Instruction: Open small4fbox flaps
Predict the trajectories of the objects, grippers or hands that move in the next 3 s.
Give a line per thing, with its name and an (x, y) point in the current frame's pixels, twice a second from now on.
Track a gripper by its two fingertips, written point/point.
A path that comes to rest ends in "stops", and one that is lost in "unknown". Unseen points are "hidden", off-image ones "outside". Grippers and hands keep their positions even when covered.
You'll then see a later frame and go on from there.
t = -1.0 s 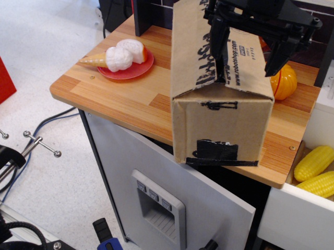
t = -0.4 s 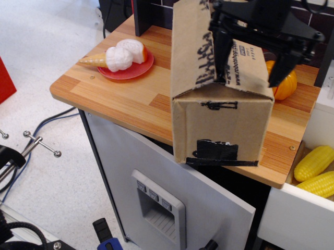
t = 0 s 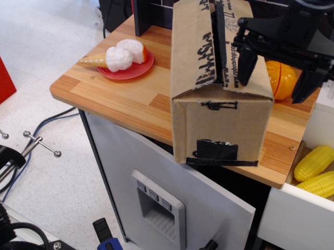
cardboard box: (219, 84) (217, 84) (211, 83) (208, 85) (205, 85) (199, 84) (196, 84)
black robot gripper: (243, 85)/(296, 103) (231, 85)/(280, 102) (217, 80)/(266, 100) (187, 59)/(236, 80) (162, 46)/(207, 55) (136, 48)/(176, 60) (118, 57)/(156, 72)

